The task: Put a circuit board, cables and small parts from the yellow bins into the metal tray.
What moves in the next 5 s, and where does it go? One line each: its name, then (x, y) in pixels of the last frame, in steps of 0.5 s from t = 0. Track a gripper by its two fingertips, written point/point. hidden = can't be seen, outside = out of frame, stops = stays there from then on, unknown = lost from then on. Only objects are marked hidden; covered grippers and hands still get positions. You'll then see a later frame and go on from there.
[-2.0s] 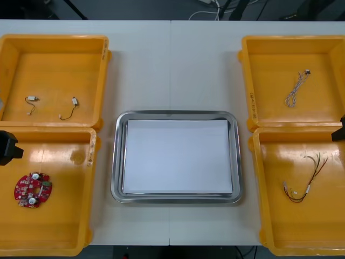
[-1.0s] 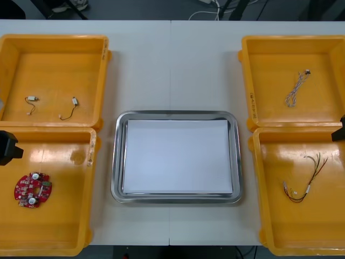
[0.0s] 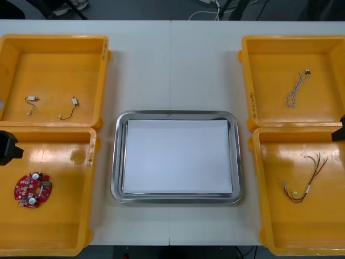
left gripper: (22, 156)/(17, 141) (22, 156)/(17, 141) (22, 156)/(17, 141) (22, 156)/(17, 141) (22, 158)/(17, 142) (22, 159)/(17, 143) (21, 160)/(16, 145) (17, 161)/(12, 146) (14, 161)/(8, 148) (22, 164)/(14, 151) (29, 168)/(21, 154)
right gripper: (332, 138)/(341, 120) (332, 138)/(341, 120) (332, 138)/(341, 120) (332, 138)/(341, 120) (332, 138)/(341, 120) (332, 138)/(341, 120) (332, 138)/(341, 120) (329, 138)/(339, 121) (327, 138)/(336, 121) (323, 151)/(333, 136) (318, 165)/(330, 152)

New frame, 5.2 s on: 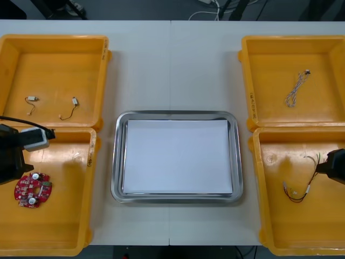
round red circuit board: (33, 190) (33, 190) (33, 190) (33, 190) (33, 190) (33, 190) (36, 191) (27, 186) (13, 176) (8, 180) (30, 166)
multicolored wire harness: (307, 181) (307, 181) (307, 181) (307, 181) (307, 181) (307, 181) (307, 181) (307, 182) (314, 179) (323, 155) (331, 133)
left gripper: (32, 169)/(24, 155) (32, 181)/(28, 164) (30, 191)/(31, 172) (36, 197)/(38, 176) (40, 200)/(43, 175) (40, 199)/(43, 176) (39, 197)/(42, 181) (31, 190)/(33, 174) (18, 180)/(19, 164) (16, 182)/(13, 166) (39, 167)/(32, 153)
right gripper: (316, 170)/(328, 158) (313, 175)/(328, 175) (308, 178)/(327, 192) (298, 181)/(316, 195) (301, 183)/(318, 195) (297, 186)/(315, 196) (302, 186)/(312, 191) (307, 188)/(311, 191) (318, 185)/(321, 188) (330, 162)/(334, 164) (337, 140)/(341, 142)

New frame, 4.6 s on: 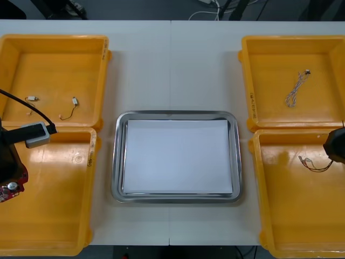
round red circuit board: (8, 182) (36, 162) (66, 161) (94, 163) (107, 169) (119, 175) (130, 180) (135, 181) (137, 181) (138, 182) (139, 179)
multicolored wire harness: (325, 149) (332, 129) (334, 122) (329, 115) (319, 114) (309, 113) (296, 117) (279, 130) (271, 135) stops
left gripper: (16, 182)/(12, 167) (44, 163)/(37, 149) (74, 162)/(66, 149) (101, 163)/(93, 151) (114, 169)/(106, 157) (127, 175)/(120, 163) (138, 180)/(131, 168) (143, 181)/(137, 169) (145, 181)/(139, 169) (146, 182)/(139, 169) (149, 182)/(138, 166)
right gripper: (332, 156)/(336, 158) (339, 135)/(342, 138) (342, 127)/(344, 129) (341, 119)/(343, 122) (331, 117)/(334, 119) (321, 115)/(324, 117) (309, 118)/(312, 120) (292, 129)/(295, 132) (283, 133)/(286, 136) stops

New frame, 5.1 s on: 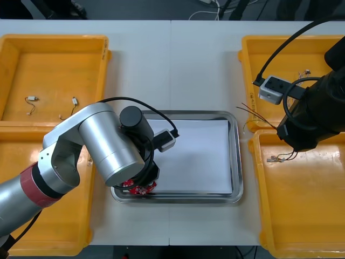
multicolored wire harness: (270, 135) (251, 144) (233, 154) (216, 163) (206, 171) (203, 174) (203, 175) (203, 176) stops
left gripper: (149, 182)/(138, 165) (136, 167)/(126, 150) (123, 152)/(114, 135) (106, 135)/(99, 119) (75, 115)/(75, 100) (50, 108)/(53, 93) (40, 106)/(43, 91) (38, 103)/(41, 88) (37, 100)/(40, 85) (36, 101)/(40, 89) (35, 104)/(41, 95)
right gripper: (282, 133)/(285, 135) (264, 144)/(267, 145) (246, 156)/(249, 154) (229, 166)/(231, 163) (218, 172)/(219, 168) (214, 172)/(214, 169) (212, 172)/(212, 168) (210, 172)/(210, 167) (208, 172)/(207, 167) (208, 173)/(207, 165) (208, 176)/(207, 163)

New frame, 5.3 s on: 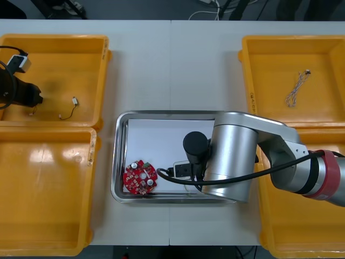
small silver motor with short wire: (32, 105) (35, 103) (39, 101) (38, 101) (37, 95) (46, 91) (75, 97) (115, 107) (136, 124) (143, 134) (146, 139)
left gripper: (34, 106)/(42, 98) (34, 103)/(38, 98) (33, 101)/(35, 98) (31, 101)/(34, 97) (30, 94)/(33, 91) (38, 90)/(41, 87) (68, 97)/(71, 93) (110, 108)/(112, 105) (131, 125)/(133, 121) (136, 135)/(139, 132) (138, 140)/(143, 137)
right gripper: (208, 177)/(207, 161) (221, 163)/(214, 149) (244, 129)/(226, 120) (280, 93)/(261, 87) (314, 69)/(296, 68) (334, 65)/(315, 67) (335, 70)/(314, 71) (329, 76)/(306, 75) (326, 80)/(304, 74) (322, 81)/(301, 73) (315, 85)/(297, 75)

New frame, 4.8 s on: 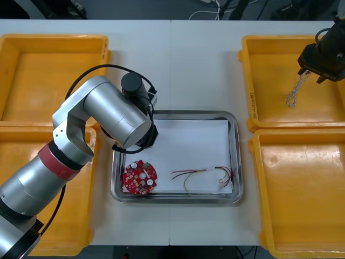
twisted white cable: (298, 89) (298, 89) (298, 89) (298, 89) (298, 89) (295, 89) (295, 87) (299, 85) (304, 81) (308, 62) (304, 52)
left gripper: (139, 140)/(142, 138) (137, 141)/(144, 137) (136, 142)/(145, 137) (134, 144)/(146, 137) (116, 124)/(128, 118) (86, 101)/(99, 100) (67, 95)/(79, 94) (66, 93)/(79, 92) (69, 95)/(82, 94) (72, 98)/(84, 96) (71, 106)/(84, 104)
right gripper: (318, 83)/(299, 73) (311, 88)/(293, 78) (305, 91)/(288, 82) (302, 93)/(286, 83) (298, 97)/(284, 87) (293, 98)/(286, 91) (292, 93)/(288, 91) (306, 80)/(302, 77) (317, 72)/(313, 70) (331, 50)/(327, 48) (320, 36)/(315, 34)

